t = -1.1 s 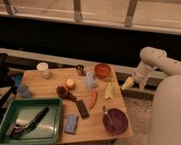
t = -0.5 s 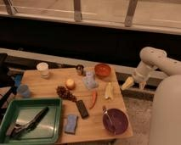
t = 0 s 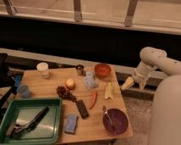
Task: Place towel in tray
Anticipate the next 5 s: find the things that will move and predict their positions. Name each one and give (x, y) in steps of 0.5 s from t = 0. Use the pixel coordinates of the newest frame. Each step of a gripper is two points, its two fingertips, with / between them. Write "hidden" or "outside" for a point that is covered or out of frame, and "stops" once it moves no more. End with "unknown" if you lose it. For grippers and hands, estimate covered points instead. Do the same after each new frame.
robot's right gripper: (125, 88)/(141, 88) (125, 88)/(141, 88) (125, 88)/(141, 88) (117, 86)/(133, 83) (101, 82)/(116, 78) (97, 82)/(112, 77) (89, 79)/(104, 73) (86, 81)/(101, 74) (86, 83)/(100, 77) (86, 83)/(100, 77) (83, 83)/(97, 77)

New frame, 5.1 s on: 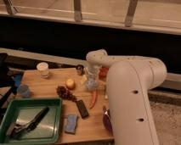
light blue towel: (91, 82) (91, 81) (89, 81) (87, 80) (81, 82) (77, 84) (72, 87) (58, 98) (51, 104) (44, 109) (38, 118)
robot's right gripper: (83, 83)/(97, 78) (85, 85)/(98, 81) (87, 85)/(93, 83) (89, 82)/(89, 81) (85, 84)/(85, 84) (81, 88)/(82, 88) (78, 89)/(79, 88) (65, 100)/(65, 99) (56, 107)/(57, 106) (50, 111)/(51, 109) (43, 122)/(44, 119)

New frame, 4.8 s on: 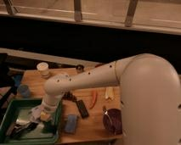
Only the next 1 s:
light blue towel: (38, 114) (38, 123) (40, 121)
robot's right gripper: (45, 117)/(45, 116) (43, 129)/(46, 122) (47, 134)/(55, 117)

